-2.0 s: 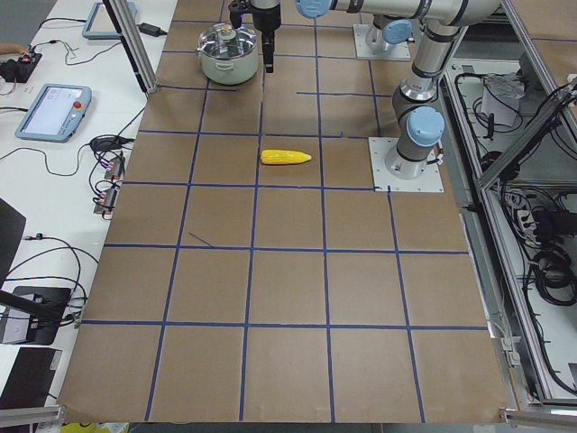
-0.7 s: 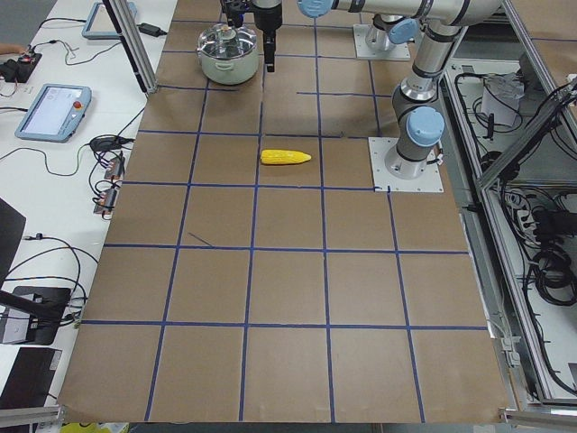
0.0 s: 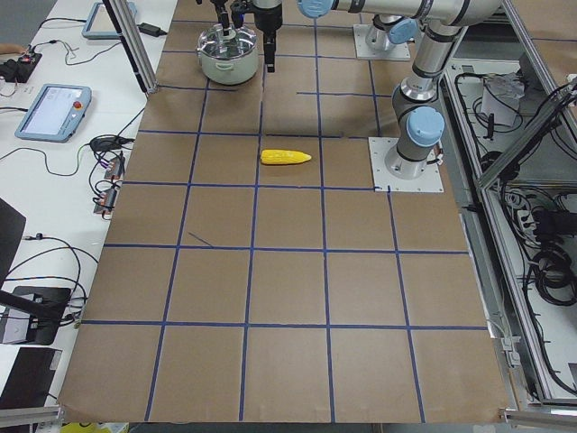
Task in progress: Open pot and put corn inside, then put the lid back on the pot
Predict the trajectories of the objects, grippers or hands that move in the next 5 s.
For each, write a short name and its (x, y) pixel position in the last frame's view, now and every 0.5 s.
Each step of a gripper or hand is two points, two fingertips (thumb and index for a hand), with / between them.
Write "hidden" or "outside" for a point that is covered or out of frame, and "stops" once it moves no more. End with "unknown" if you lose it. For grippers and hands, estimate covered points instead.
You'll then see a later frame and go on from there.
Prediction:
yellow corn cob: (285, 157) (285, 157) (285, 157) (285, 157) (285, 157) (285, 157) (285, 157) (285, 157) (276, 144) (264, 126) (248, 90)
glass pot lid: (226, 41) (231, 29) (235, 18) (242, 9) (254, 5) (266, 1) (272, 1) (272, 2) (272, 3) (272, 3) hidden
robot's left gripper: (272, 73)/(272, 54) (271, 73)/(272, 55) (271, 73)/(272, 55) (273, 74)/(274, 56) (277, 96)/(279, 77) (279, 136)/(281, 116) (280, 156)/(283, 138) (280, 164)/(282, 146) (277, 161)/(278, 153) (261, 138)/(263, 129) (241, 93)/(243, 88)
robot's right gripper: (229, 37)/(224, 25) (230, 38)/(227, 29) (234, 28)/(232, 21) outside outside outside stops

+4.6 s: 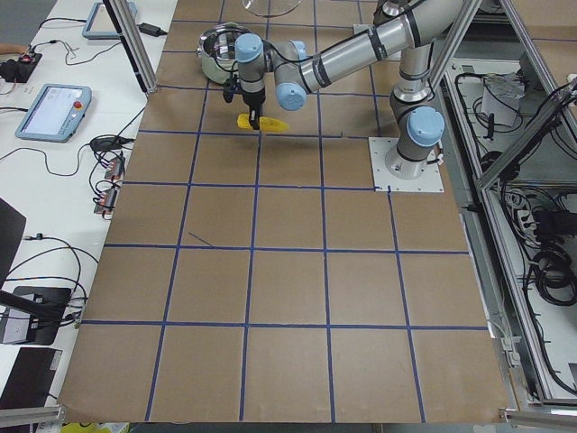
yellow corn cob: (262, 123) (245, 83) (230, 51) (225, 39) (226, 44) (228, 48) stops
glass pot lid: (272, 3) hidden hidden hidden hidden hidden hidden hidden hidden (247, 23) (235, 34)
human hand: (20, 52)/(27, 51) (13, 57)/(23, 53) (8, 60)/(21, 54) (9, 59)/(21, 54) (10, 56)/(22, 52) (12, 53)/(23, 51) (13, 53)/(24, 51) (14, 56)/(24, 52) stops
robot's left gripper: (258, 131)/(259, 123) (238, 86)/(239, 81) (225, 54)/(226, 50) (218, 40)/(219, 36) (215, 48)/(217, 41) (213, 53)/(217, 38) (212, 68)/(217, 52) (235, 84)/(238, 66) (259, 73)/(261, 55) stops
robot's right gripper: outside outside outside outside outside outside outside outside outside (246, 28)/(244, 22) (239, 36)/(236, 30)

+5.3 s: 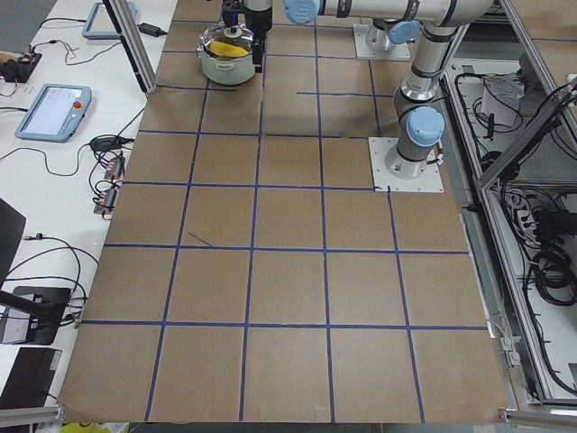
robot's right gripper: (236, 34)/(234, 28) (233, 35)/(231, 28) (232, 37)/(230, 30) (232, 36)/(230, 29) (232, 35)/(229, 28) (232, 36)/(230, 29) (232, 36)/(230, 29) (229, 37)/(226, 27) (229, 37)/(224, 25) stops

